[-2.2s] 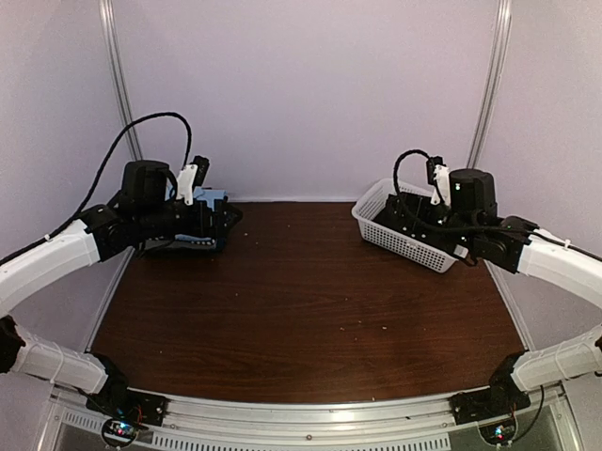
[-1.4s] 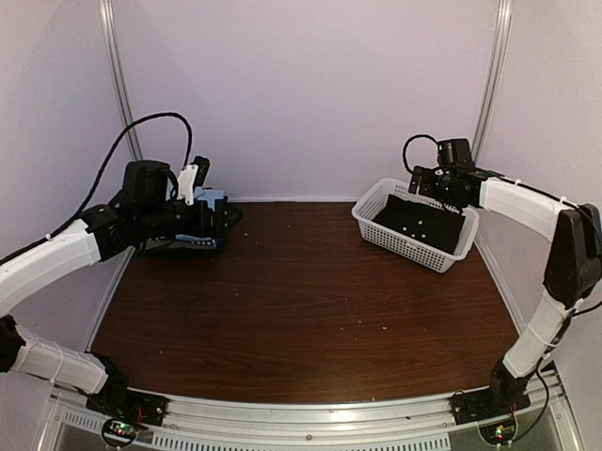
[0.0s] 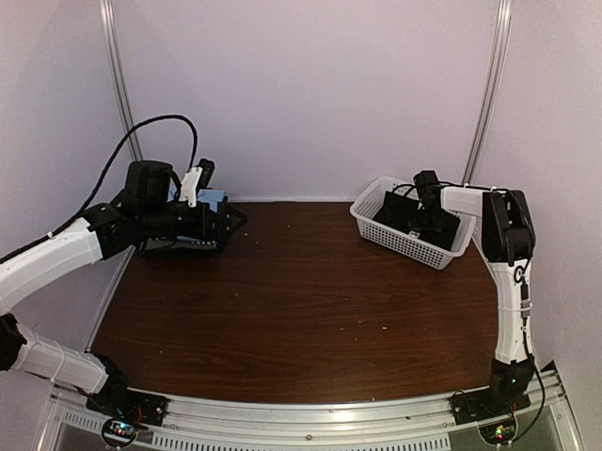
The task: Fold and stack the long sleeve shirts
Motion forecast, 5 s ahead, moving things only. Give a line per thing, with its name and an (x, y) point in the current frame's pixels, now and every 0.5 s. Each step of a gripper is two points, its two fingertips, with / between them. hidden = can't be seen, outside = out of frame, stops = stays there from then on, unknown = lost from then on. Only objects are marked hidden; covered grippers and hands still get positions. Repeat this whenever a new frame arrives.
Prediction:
black long sleeve shirt: (416, 222) (411, 204) (404, 178) (386, 159) (348, 184) (316, 260) (315, 295) (315, 295) (315, 295) (314, 295) (305, 293)
left gripper: (246, 217)/(245, 221) (248, 218)/(247, 222) (249, 219)/(248, 223) (250, 219)/(249, 224) (249, 220)/(248, 224) (245, 231)/(243, 236) (250, 273)/(248, 281) (281, 319)/(276, 332) (302, 340)/(297, 349) (294, 329)/(293, 334) (238, 292)/(237, 296)
right gripper: (426, 228)/(430, 227) (418, 191)/(420, 188) (405, 137)/(406, 132) (404, 67)/(406, 62) (379, 51)/(381, 46) (313, 160)/(314, 155) (318, 220)/(321, 213) (349, 250)/(351, 240) (359, 272)/(361, 261) (357, 274)/(359, 263) (342, 281)/(343, 270)

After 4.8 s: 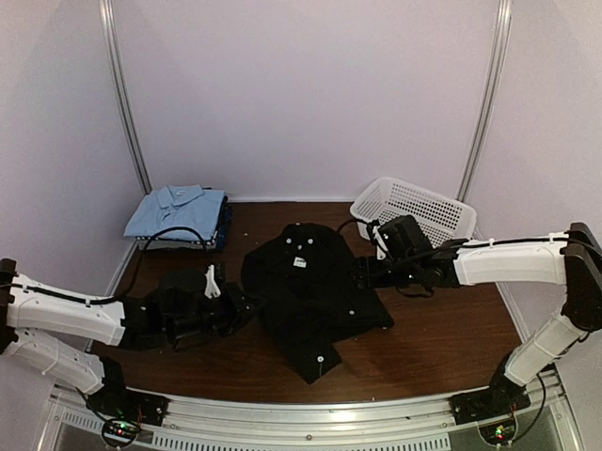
black long sleeve shirt: (312, 295) (289, 289) (284, 286) (282, 294) (280, 317) (281, 318) (282, 316) (283, 314) stops
left gripper: (263, 302)/(262, 305) (186, 271)/(184, 276) (171, 243)/(170, 248) (173, 235)/(171, 240) (165, 226)/(164, 231) (165, 225)/(163, 230) (165, 225)/(163, 230) (166, 225)/(164, 229) (168, 232)/(167, 236) (169, 238)/(167, 243) (172, 239)/(170, 244)
right gripper: (351, 280)/(353, 269) (323, 284)/(321, 272) (323, 294)/(321, 288) (318, 336)/(316, 331) (310, 363)/(307, 358) (302, 335)/(299, 330) (293, 300)/(291, 296) (284, 265)/(282, 260) (295, 232)/(294, 227) (293, 227)/(294, 217) (284, 266)/(280, 257)

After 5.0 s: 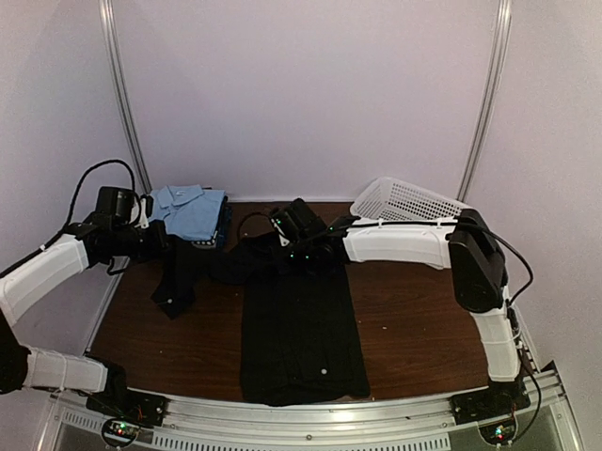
black long sleeve shirt: (284, 310) (284, 306) (285, 300) (286, 298) (287, 299) (288, 299) (287, 300) stops
white plastic basket: (413, 223) (413, 223) (413, 223) (413, 223) (413, 223) (424, 221) (439, 219) stops
left gripper: (172, 240)/(170, 244) (171, 225)/(169, 229) (168, 224)/(167, 228) (167, 216)/(165, 221) (164, 200)/(162, 204) (163, 198)/(161, 202) (164, 205)/(162, 209) (165, 218)/(163, 222) (165, 229)/(163, 233) (165, 234)/(164, 238) (166, 239)/(164, 243)
right gripper: (283, 269)/(279, 260) (284, 260)/(282, 256) (304, 226)/(303, 222) (299, 223)/(298, 217) (308, 223)/(308, 216) (324, 219)/(324, 210) (341, 210)/(342, 201) (322, 222)/(322, 212) (325, 292)/(322, 282) (332, 303)/(329, 294) (332, 304)/(329, 297)

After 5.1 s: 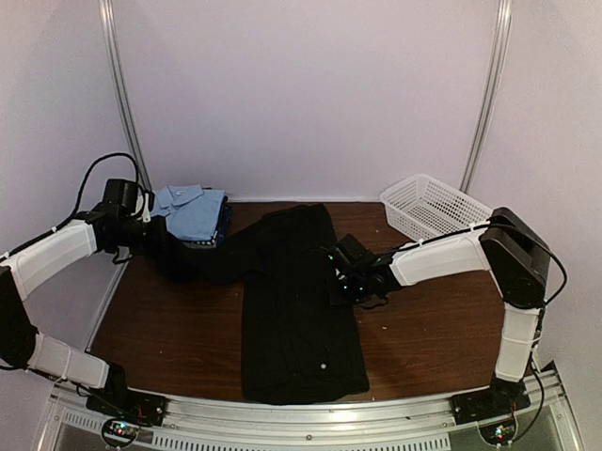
black long sleeve shirt: (284, 303) (284, 303) (291, 295) (303, 280) (306, 278) (304, 287) stops
left gripper: (167, 241)/(165, 244) (167, 245)/(166, 249) (167, 218)/(165, 222) (167, 166)/(165, 170) (171, 165)/(169, 169) (181, 208)/(178, 211) (203, 255)/(200, 258) (236, 307)/(231, 310) (269, 359)/(263, 361) (283, 387)/(278, 389) (275, 387)/(271, 389)
right gripper: (331, 303)/(329, 297) (327, 297)/(326, 293) (357, 265)/(357, 262) (411, 205)/(411, 202) (436, 190)/(436, 186) (427, 213)/(429, 209) (406, 254)/(407, 251) (374, 310)/(373, 306) (342, 365)/(338, 361) (320, 395)/(318, 392) (324, 394)/(322, 391)

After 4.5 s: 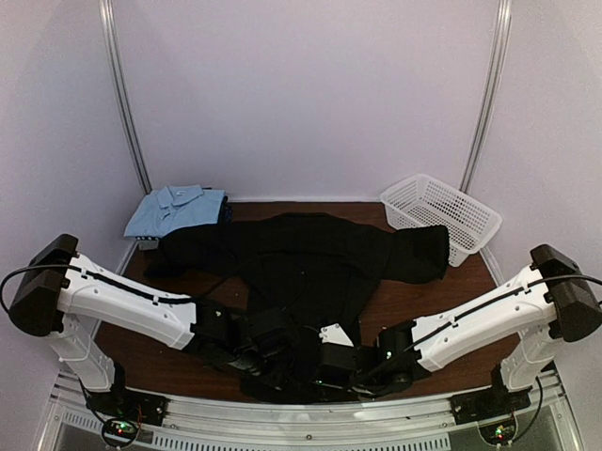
black long sleeve shirt: (304, 291) (304, 291) (305, 293) (309, 295) (308, 295) (303, 303) (301, 306) (300, 307) (300, 307) (303, 308) (308, 309)
left gripper: (282, 387)/(277, 389) (274, 387)/(270, 389) (275, 387)/(272, 389) (284, 387)/(281, 389) (273, 389)/(270, 391) (202, 379)/(199, 382) (192, 374)/(185, 379) (211, 326)/(200, 335) (247, 288)/(236, 296) (255, 284)/(244, 292) (233, 269)/(221, 277)
right gripper: (320, 395)/(318, 392) (324, 394)/(322, 391) (347, 392)/(345, 389) (386, 390)/(384, 386) (392, 391)/(390, 387) (406, 389)/(404, 385) (402, 377)/(401, 369) (378, 336)/(378, 325) (350, 306)/(349, 298) (349, 308)/(348, 302) (361, 311)/(360, 304)

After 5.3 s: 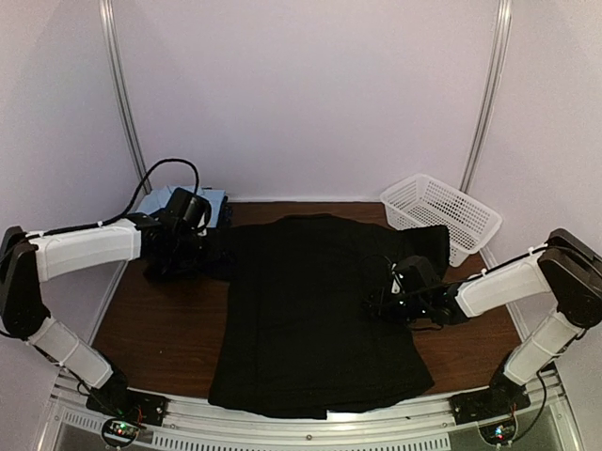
left gripper: (220, 259)/(207, 268) (173, 244)/(159, 253) (173, 259)/(164, 263) (168, 241)/(164, 244) (172, 222)/(170, 225) (199, 223)/(196, 226) (229, 224)/(225, 229) (231, 230)/(224, 238) (232, 241)/(223, 251) (224, 280)/(214, 291) (222, 284)/(214, 292)
right gripper: (369, 312)/(368, 305) (356, 312)/(354, 301) (354, 311)/(352, 300) (352, 313)/(350, 301) (346, 312)/(344, 300) (339, 310)/(337, 299) (334, 308)/(332, 296) (335, 306)/(333, 295) (335, 304)/(334, 293) (339, 294)/(338, 282) (344, 283)/(344, 272)

